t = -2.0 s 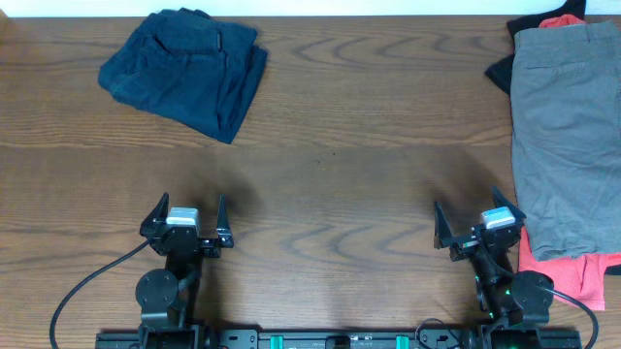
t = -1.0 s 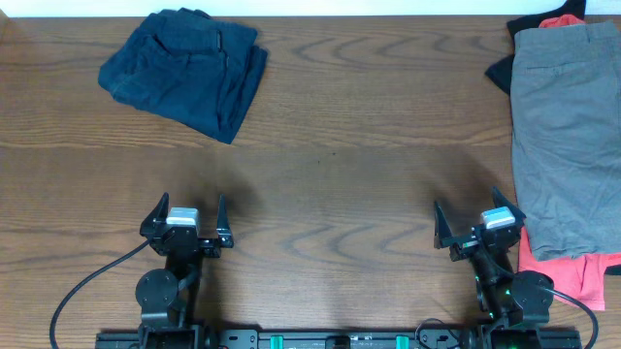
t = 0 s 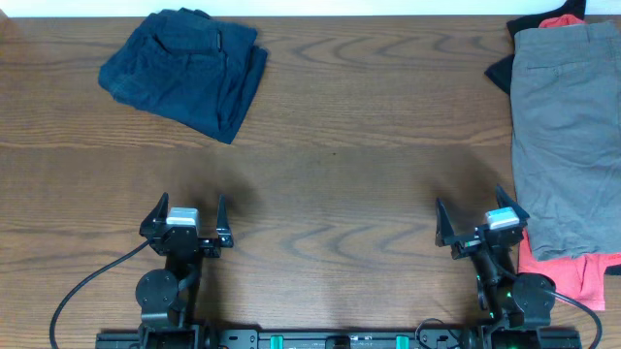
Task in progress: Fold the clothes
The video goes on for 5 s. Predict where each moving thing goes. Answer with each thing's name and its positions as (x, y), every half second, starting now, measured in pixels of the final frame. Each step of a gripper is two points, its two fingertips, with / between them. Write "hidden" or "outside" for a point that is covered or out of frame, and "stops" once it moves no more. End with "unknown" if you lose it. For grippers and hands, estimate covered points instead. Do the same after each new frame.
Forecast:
grey shorts: (573, 140) (573, 140) (573, 140) (573, 140) (573, 140) (573, 140) (573, 140) (573, 140) (573, 140) (572, 138) (564, 131)
robot's left gripper: (169, 194)/(222, 197) (170, 179)/(224, 186) (172, 128)/(225, 134) (200, 127)/(243, 129) (227, 113)/(270, 121) (235, 113)/(277, 122) stops
robot's right gripper: (439, 199)/(493, 186) (449, 184)/(508, 170) (446, 106)/(500, 94) (483, 75)/(533, 73) outside outside outside outside outside outside outside

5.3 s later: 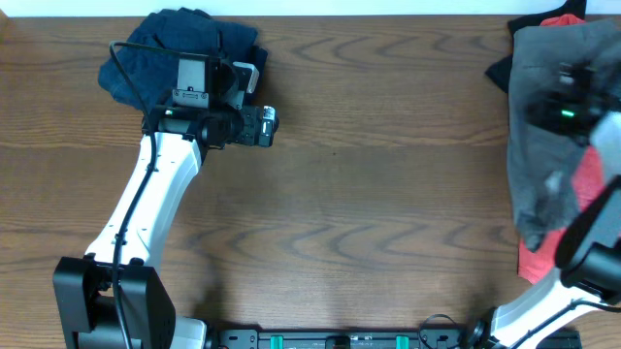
grey shorts: (559, 126) (470, 135) (388, 163) (388, 163) (388, 163) (394, 153) (423, 155) (421, 159) (421, 159) (418, 160) (365, 174)
robot's left gripper: (235, 114)/(277, 123) (219, 111)/(262, 118) (207, 110)/(251, 114) (179, 115)/(224, 111) (179, 120)/(224, 114) (186, 118)/(231, 114) (247, 91)/(289, 99) (303, 73)/(338, 88) (320, 104)/(350, 122) (341, 129)/(343, 131) (272, 134)/(273, 134)
robot's right gripper: (515, 107)/(515, 107) (367, 151)/(367, 151) (349, 150)/(383, 134) (317, 144)/(341, 128) (335, 143)/(335, 143) (473, 75)/(473, 75) (543, 98)/(587, 112) (488, 89)/(535, 95) (465, 94)/(513, 94) (461, 97)/(508, 97) (420, 96)/(464, 95)

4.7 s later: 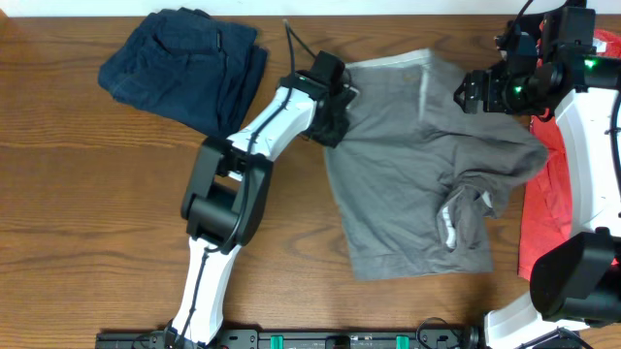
grey shorts: (416, 161) (340, 180) (325, 188) (321, 187) (322, 187) (323, 186) (325, 185) (327, 179) (328, 174) stops
robot's left gripper: (331, 136)/(331, 136) (256, 151)/(257, 152) (233, 157)/(273, 162) (291, 138)/(324, 153) (306, 130)/(328, 141) (315, 131)/(333, 141) (333, 115)/(337, 117) (358, 27)/(385, 43) (280, 69)/(323, 79) (264, 74)/(309, 85) (264, 74)/(309, 85)
robot's right gripper: (455, 96)/(501, 98) (400, 103)/(444, 103) (397, 119)/(441, 120) (397, 120)/(442, 120) (397, 119)/(441, 118) (397, 116)/(441, 115) (398, 115)/(440, 114) (399, 115)/(439, 113) (404, 155)/(450, 161) (403, 183)/(432, 193) (421, 192)/(421, 192)

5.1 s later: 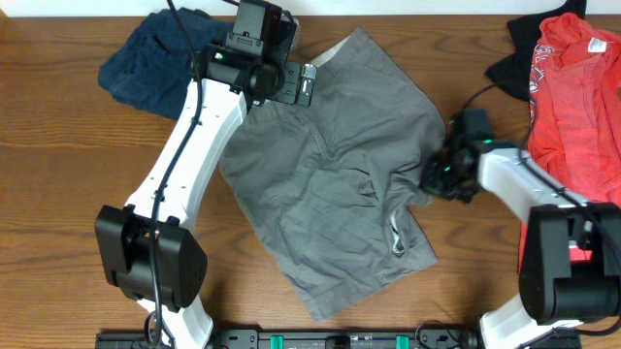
grey shorts: (329, 173) (347, 174) (350, 174) (349, 174) (347, 175) (332, 186) (330, 186) (338, 183) (368, 171) (390, 161) (390, 161)
robot's left gripper: (264, 74)/(309, 85) (258, 72)/(303, 84) (188, 100)/(232, 103) (204, 135)/(240, 136) (219, 156)/(220, 156) (192, 208)/(201, 207) (172, 193)/(207, 186) (148, 122)/(196, 109) (152, 124)/(199, 111) (168, 133)/(217, 125) (187, 176)/(235, 167)
robot's right gripper: (428, 188)/(428, 188) (502, 125)/(503, 126) (474, 132)/(520, 145) (452, 123)/(498, 131) (448, 123)/(494, 131) (442, 129)/(486, 135) (411, 151)/(426, 153) (419, 167)/(441, 171) (458, 117)/(482, 123) (452, 104)/(496, 114) (465, 138)/(502, 152)

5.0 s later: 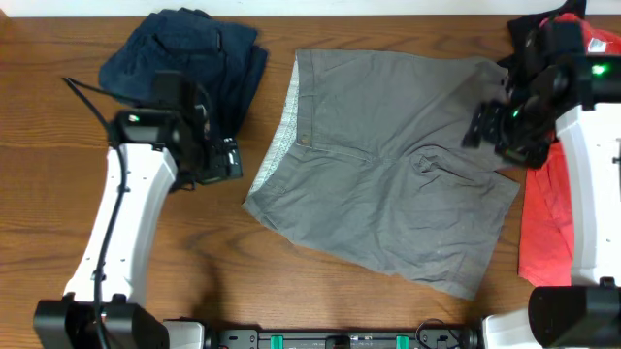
grey shorts: (390, 161) (390, 161) (391, 161) (392, 162) (392, 162) (391, 163) (388, 158) (383, 161) (384, 157) (387, 142) (386, 135)
robot's left gripper: (189, 178)/(237, 169) (241, 196)/(284, 197) (249, 207)/(280, 218) (268, 215)/(269, 215) (268, 215)/(269, 215) (267, 218)/(268, 219) (265, 201)/(266, 201) (266, 204)/(267, 205) (268, 169)/(269, 169) (280, 123)/(281, 123) (254, 106)/(293, 105)
robot's right gripper: (463, 144)/(500, 159) (441, 208)/(481, 225) (425, 234)/(461, 247) (426, 258)/(458, 276) (425, 284)/(452, 305) (429, 288)/(429, 288) (452, 257)/(452, 257) (500, 248)/(500, 248) (494, 154)/(494, 154) (476, 85)/(476, 85) (425, 75)/(458, 82)

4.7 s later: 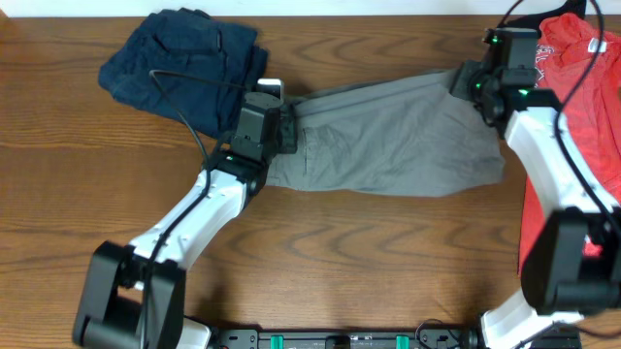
grey shorts: (388, 136) (384, 135) (380, 134) (380, 134) (379, 136) (357, 155) (343, 161) (353, 163) (368, 165) (376, 166) (380, 170)
robot's left gripper: (279, 114)/(280, 114) (247, 107)/(290, 108) (238, 140)/(280, 144) (250, 160)/(286, 166) (275, 172)/(276, 172) (246, 187)/(247, 187) (228, 159)/(229, 159) (305, 159)/(306, 159) (387, 161)/(388, 162) (420, 165)/(420, 165) (421, 143)/(449, 182)
robot's right gripper: (464, 75)/(464, 75) (416, 76)/(456, 85) (406, 105)/(448, 109) (404, 112)/(447, 114) (408, 115)/(428, 115) (416, 128)/(418, 128) (414, 163)/(414, 163) (413, 163)/(413, 163) (412, 163)/(412, 163) (412, 157)/(412, 157) (443, 107)/(455, 113)

